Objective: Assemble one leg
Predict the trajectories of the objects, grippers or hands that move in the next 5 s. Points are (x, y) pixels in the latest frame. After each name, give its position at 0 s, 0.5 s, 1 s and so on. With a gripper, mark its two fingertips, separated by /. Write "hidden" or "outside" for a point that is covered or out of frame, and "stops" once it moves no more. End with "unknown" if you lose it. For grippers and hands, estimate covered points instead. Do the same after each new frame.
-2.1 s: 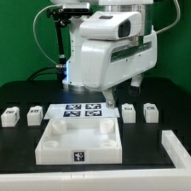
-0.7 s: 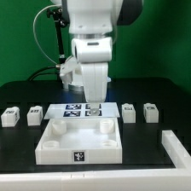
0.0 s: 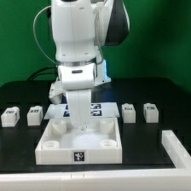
white square tabletop: (80, 141) (84, 143) (85, 143) (106, 148) (127, 152) (130, 151) (132, 151) stops
robot gripper: (83, 133)/(85, 117) (81, 130)/(82, 125) (82, 130)/(83, 126) (101, 135)/(101, 131) (120, 141)/(120, 136) (121, 144)/(121, 134) (123, 147)/(121, 130) (125, 135)/(129, 118) (127, 123)/(136, 107) (132, 115)/(152, 102) (140, 110)/(172, 102)

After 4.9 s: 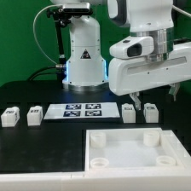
white table leg with tags: (151, 113) (151, 113) (151, 113) (151, 113) (151, 113) (151, 109) (152, 102) (153, 96) (155, 93) (150, 82) (165, 77)
robot gripper: (138, 110)/(170, 101) (142, 109)/(177, 103) (141, 107)/(175, 105) (140, 111)/(173, 108) (140, 114)/(171, 112) (141, 111)/(169, 110) (143, 105)/(166, 104) (146, 99)/(163, 97) (147, 93)/(165, 91) (140, 79)/(161, 75) (153, 68)/(177, 62)

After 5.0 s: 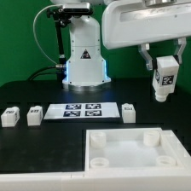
white table leg with tags: (165, 77) (166, 89) (167, 100) (166, 113) (167, 126) (168, 131) (168, 137) (169, 139) stops
robot gripper: (153, 68)/(177, 62) (152, 77)/(179, 71) (152, 87)/(179, 80) (152, 100)/(179, 94) (153, 113)/(179, 107) (153, 119)/(180, 113) (154, 125)/(180, 119) (148, 128)/(188, 120) (145, 129)/(189, 120) (146, 131)/(189, 121) (148, 133)/(189, 123)

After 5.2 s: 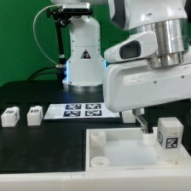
white table leg with tags: (170, 140) (169, 140) (168, 140) (166, 140) (165, 140) (169, 141) (169, 141) (169, 141) (169, 141) (167, 142) (167, 141)
robot gripper: (149, 133)/(189, 124) (149, 134)/(186, 127) (154, 133)/(181, 131) (153, 130)/(179, 136) (158, 126)/(176, 139) (154, 125)/(184, 144) (150, 132)/(189, 139) (153, 138)/(189, 131) (157, 133)/(183, 135) (154, 129)/(171, 138) (150, 127)/(179, 140)

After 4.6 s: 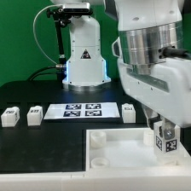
robot gripper: (153, 129)/(168, 138) (149, 127)/(182, 140) (144, 131)/(189, 137) (149, 135)/(184, 135) (157, 132)/(176, 138) (161, 129)/(172, 142) (157, 131)/(180, 147) (154, 134)/(185, 147) (155, 136)/(183, 144) (156, 137)/(182, 144) (154, 137)/(185, 145)

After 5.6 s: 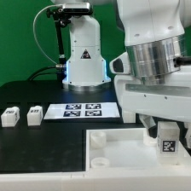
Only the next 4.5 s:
white square tabletop: (132, 151) (132, 151) (132, 151) (132, 151) (132, 151) (132, 151) (132, 151) (132, 151) (132, 151) (131, 141)
white table leg with tags: (169, 143) (169, 143) (166, 143) (166, 143) (167, 144) (167, 144) (167, 144) (167, 144) (165, 144) (167, 142)
robot gripper: (152, 137)/(188, 147) (145, 141)/(189, 140) (153, 142)/(178, 142) (157, 140)/(171, 147) (160, 138)/(166, 151) (155, 139)/(178, 149) (153, 141)/(182, 147) (154, 142)/(180, 145) (152, 139)/(176, 147) (161, 143)/(166, 153)

